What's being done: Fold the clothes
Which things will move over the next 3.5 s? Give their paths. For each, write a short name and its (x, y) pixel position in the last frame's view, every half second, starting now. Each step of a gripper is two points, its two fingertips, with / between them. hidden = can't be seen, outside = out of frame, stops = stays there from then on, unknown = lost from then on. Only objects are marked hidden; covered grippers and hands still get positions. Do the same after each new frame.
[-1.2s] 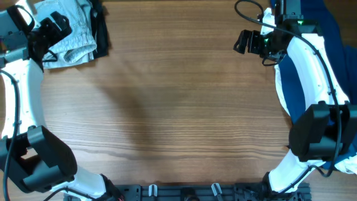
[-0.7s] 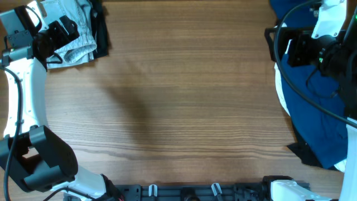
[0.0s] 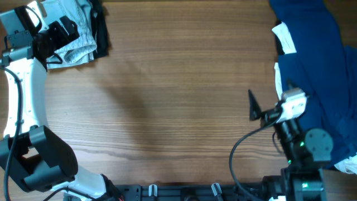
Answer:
robot's left gripper: (50, 36)/(75, 24) (50, 36)/(75, 24) (50, 36)/(75, 24) (52, 25)/(84, 15) (84, 99)/(112, 94) (77, 110)/(105, 103) stops
robot's right gripper: (251, 88)/(284, 78) (242, 107)/(272, 99) stops

